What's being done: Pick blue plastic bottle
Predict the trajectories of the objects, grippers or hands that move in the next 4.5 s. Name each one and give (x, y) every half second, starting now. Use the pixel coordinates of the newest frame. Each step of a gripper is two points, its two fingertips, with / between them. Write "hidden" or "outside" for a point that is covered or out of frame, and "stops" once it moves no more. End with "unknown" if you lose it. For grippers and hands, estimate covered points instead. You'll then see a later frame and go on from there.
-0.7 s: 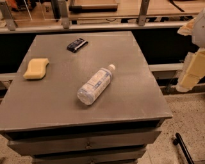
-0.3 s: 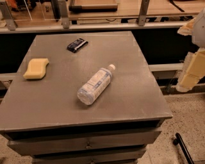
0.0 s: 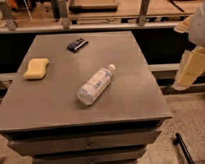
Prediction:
clear plastic bottle with blue label: (96, 85) (96, 85) (96, 85) (96, 85) (96, 85) (95, 84) (94, 81) (96, 79) (99, 68) (101, 59)
robot gripper with yellow fingers: (178, 88)/(175, 29) (146, 84)/(133, 26) (121, 87)/(99, 33) (106, 92)/(79, 44) (104, 93)/(77, 51) (101, 93)/(80, 63) (97, 90)/(85, 74) (100, 88)/(87, 71) (104, 78)/(91, 58) (106, 70)/(94, 48)

